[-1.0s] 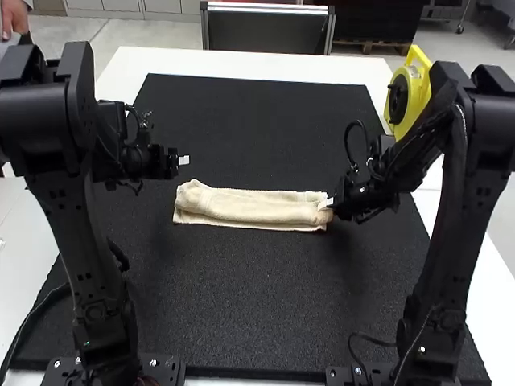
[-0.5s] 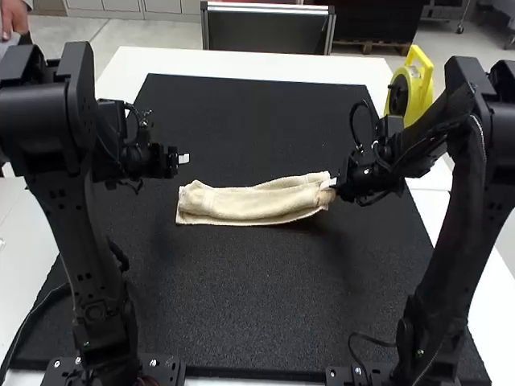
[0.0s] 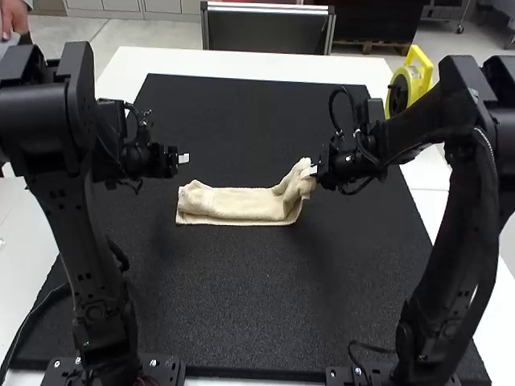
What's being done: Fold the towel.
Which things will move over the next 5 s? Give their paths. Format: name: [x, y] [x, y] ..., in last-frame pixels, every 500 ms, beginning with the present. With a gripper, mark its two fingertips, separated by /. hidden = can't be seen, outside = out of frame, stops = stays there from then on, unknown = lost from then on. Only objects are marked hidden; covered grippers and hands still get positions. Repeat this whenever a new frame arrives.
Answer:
beige towel: [249, 199] [241, 198] [230, 198] [223, 198] [217, 198] [212, 199] [208, 201] stops
robot's left gripper: [164, 155]/[187, 153] [164, 153]/[186, 151] [150, 152]/[173, 148] [141, 156]/[165, 151] [133, 157]/[158, 151] [133, 157]/[158, 151] [131, 161]/[156, 155] [124, 135]/[151, 128] [137, 104]/[166, 96] [130, 63]/[166, 59] [122, 72]/[161, 69]
robot's right gripper: [304, 171]/[304, 171] [275, 161]/[275, 161] [248, 166]/[248, 166] [225, 169]/[225, 169] [207, 169]/[207, 169] [196, 168]/[197, 168] [189, 161]/[203, 165] [227, 120]/[242, 128] [266, 87]/[284, 97] [299, 87]/[320, 99] [335, 98]/[359, 107]

